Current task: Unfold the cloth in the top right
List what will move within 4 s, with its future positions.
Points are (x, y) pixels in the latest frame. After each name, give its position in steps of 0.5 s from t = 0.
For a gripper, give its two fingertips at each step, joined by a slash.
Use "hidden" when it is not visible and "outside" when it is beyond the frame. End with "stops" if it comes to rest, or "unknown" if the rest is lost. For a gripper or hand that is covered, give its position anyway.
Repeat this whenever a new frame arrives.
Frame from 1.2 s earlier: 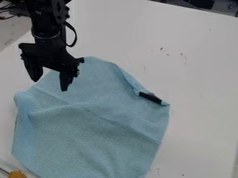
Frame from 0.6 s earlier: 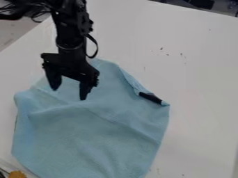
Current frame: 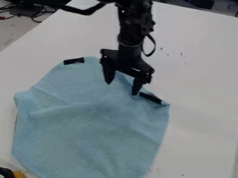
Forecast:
light blue cloth: (89, 124) (89, 125) (89, 125) (89, 124) (98, 120) (107, 116) stops
black robot gripper: (109, 84)/(134, 95) (117, 88)/(136, 96) (126, 92)/(137, 97) (133, 93)/(139, 95) (146, 83)/(151, 85) (157, 77)/(165, 79) (147, 76)/(166, 80) (129, 65)/(156, 71) (112, 69)/(140, 75)

